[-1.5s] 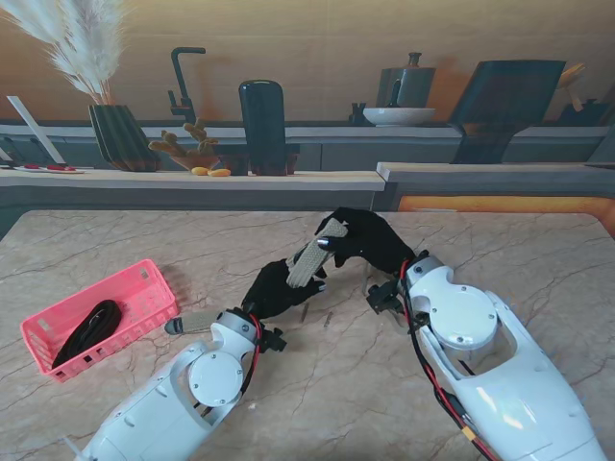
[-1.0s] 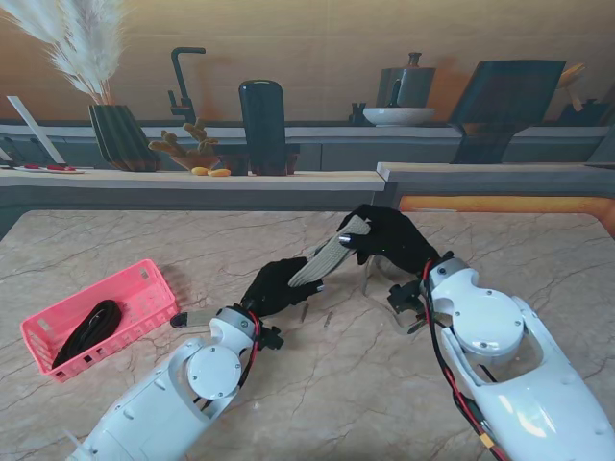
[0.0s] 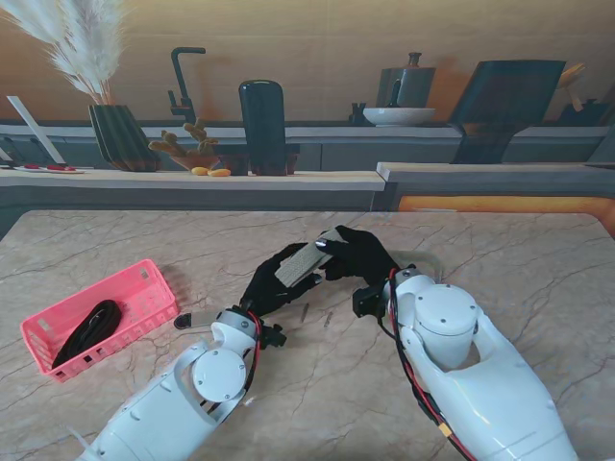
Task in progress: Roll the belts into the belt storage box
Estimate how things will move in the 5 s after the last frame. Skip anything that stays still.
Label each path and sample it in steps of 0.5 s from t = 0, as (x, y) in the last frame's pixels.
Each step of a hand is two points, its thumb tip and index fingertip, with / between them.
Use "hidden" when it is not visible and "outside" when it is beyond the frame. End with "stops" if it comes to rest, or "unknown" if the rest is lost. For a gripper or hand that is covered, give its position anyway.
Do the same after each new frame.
beige woven belt: (303, 265) (297, 266) (291, 268) (286, 268) (286, 264) (283, 252) (292, 255) (301, 259) (305, 259) (310, 257) (317, 250)
left robot hand: (320, 279)/(311, 246) (320, 277)/(313, 246) (320, 274)/(314, 246) (320, 271)/(316, 247) (316, 261)/(312, 243) (313, 244)/(307, 232) (319, 253)/(312, 236) (324, 263)/(319, 235) (326, 265)/(319, 229) stops
right robot hand: (316, 243)/(323, 233) (310, 248)/(315, 246) (304, 253)/(306, 259) (301, 259)/(300, 272) (307, 261)/(307, 288) (320, 273)/(322, 269) (318, 275)/(323, 251) (306, 275)/(317, 239) (296, 268)/(312, 239) (297, 258)/(316, 234) (313, 243)/(332, 221)

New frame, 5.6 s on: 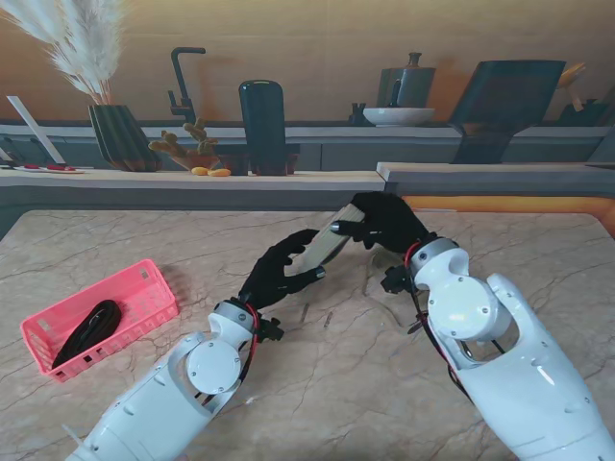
beige woven belt: (327, 243) (327, 236) (316, 238) (306, 245) (298, 254) (290, 256) stops
left robot hand: (324, 272)/(319, 232) (325, 278)/(314, 236) (328, 275)/(302, 239) (326, 269)/(298, 230) (322, 262)/(297, 217) (319, 256)/(303, 222) (311, 250)/(307, 236) (308, 248)/(306, 239) (306, 242)/(304, 236) (307, 241)/(303, 232) (310, 247)/(306, 233)
right robot hand: (332, 227)/(350, 206) (336, 214)/(357, 203) (325, 215)/(346, 210) (315, 224)/(331, 226) (308, 233)/(318, 243) (301, 238)/(307, 253) (298, 242)/(299, 266) (304, 253)/(298, 282) (327, 259)/(330, 272) (339, 261)/(344, 267) (337, 262)/(344, 262)

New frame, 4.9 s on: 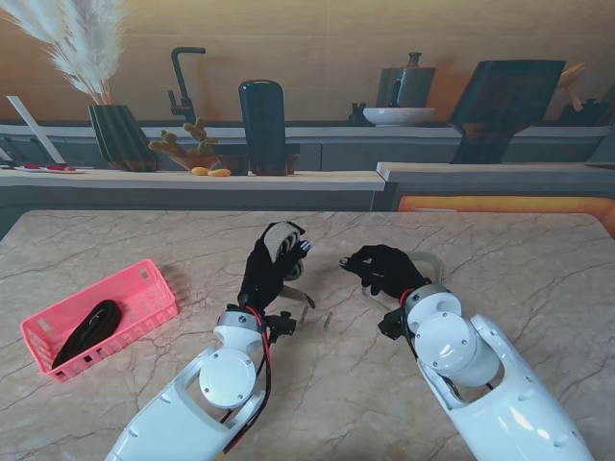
beige woven belt: (285, 252) (295, 257) (303, 261) (308, 262) (309, 263) (312, 263) (323, 254) (331, 244) (318, 243) (305, 253) (301, 258)
left robot hand: (308, 244)/(305, 231) (318, 257)/(312, 238) (323, 266)/(317, 238) (322, 270)/(320, 232) (322, 271)/(319, 228) (326, 271)/(316, 223) (324, 270)/(312, 221) (323, 277)/(313, 228) (329, 277)/(312, 226) (329, 274)/(308, 220) (326, 274)/(306, 218)
right robot hand: (340, 261)/(346, 266) (323, 267)/(335, 247) (310, 268)/(327, 239) (301, 262)/(324, 242) (297, 259)/(322, 242) (305, 257)/(330, 240) (328, 243)/(353, 228) (337, 228)/(363, 216) (328, 222)/(352, 216) (317, 230)/(339, 230) (312, 238)/(331, 240)

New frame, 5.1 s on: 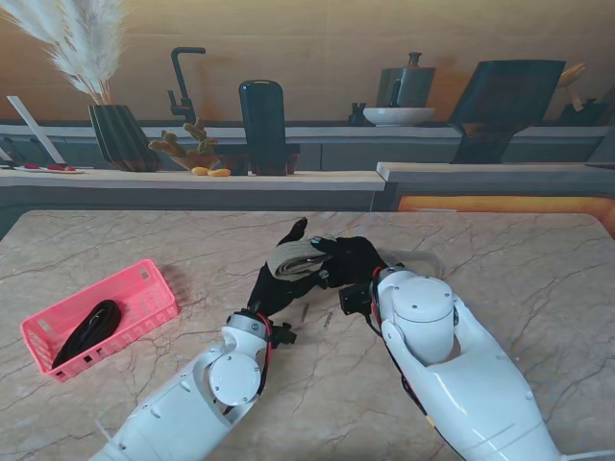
beige woven belt: (301, 258) (289, 262) (283, 262) (287, 258) (275, 239) (249, 229) (239, 236) (223, 253) (185, 267) (165, 279) (160, 283)
left robot hand: (326, 274)/(306, 218) (321, 266)/(297, 216) (313, 257)/(307, 230) (316, 255)/(311, 241) (306, 240)/(300, 225) (279, 230)/(273, 217) (265, 242)/(258, 225) (238, 265)/(232, 236) (190, 278)/(195, 248) (167, 290)/(173, 262) (159, 294)/(166, 265)
right robot hand: (311, 240)/(330, 242) (300, 247)/(314, 255) (296, 251)/(304, 276) (304, 257)/(305, 292) (315, 268)/(317, 282) (329, 271)/(330, 284) (332, 272)/(333, 285) (332, 271)/(333, 285) (332, 273)/(333, 287) stops

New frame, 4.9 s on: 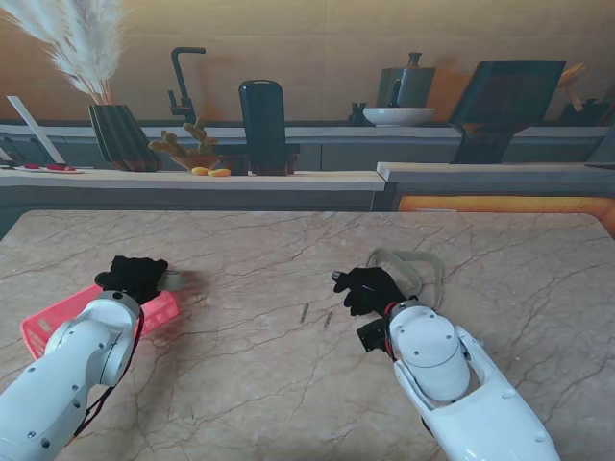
beige woven belt: (161, 282) (156, 285) (150, 290) (143, 300) (145, 303) (144, 305) stops
left robot hand: (160, 293)/(167, 264) (153, 296)/(162, 268) (149, 302)/(157, 273) (144, 313)/(151, 281) (154, 312)/(152, 280) (155, 311)/(149, 282) (148, 313)/(150, 285) (158, 308)/(151, 287) (158, 306)/(149, 286) (155, 308)/(147, 280) (150, 309)/(147, 280)

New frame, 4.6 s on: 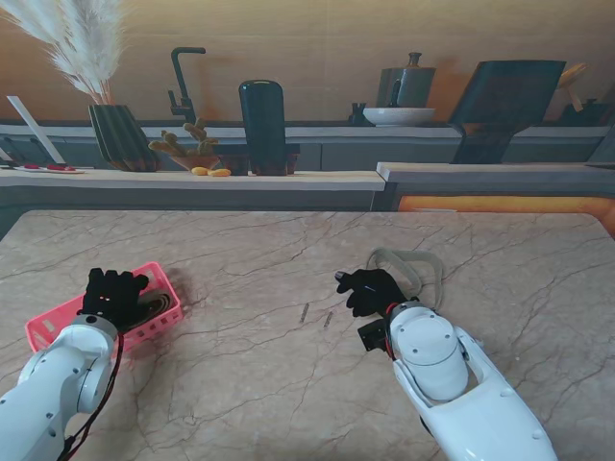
left robot hand: (154, 308)/(147, 279) (149, 309)/(147, 280) (145, 310)/(147, 281) (143, 312)/(147, 283) (147, 309)/(145, 281) (172, 303)/(168, 273) (221, 295)/(217, 264) (260, 290)/(260, 262) (278, 287)/(280, 261) stops
right robot hand: (336, 276)/(338, 291) (336, 276)/(338, 291) (336, 276)/(338, 291) (336, 275)/(338, 291) (337, 275)/(339, 290) (338, 275)/(340, 289) (339, 275)/(341, 287) (339, 287)/(340, 284) (365, 321)/(361, 300) (411, 346)/(391, 327) (424, 341)/(396, 325)

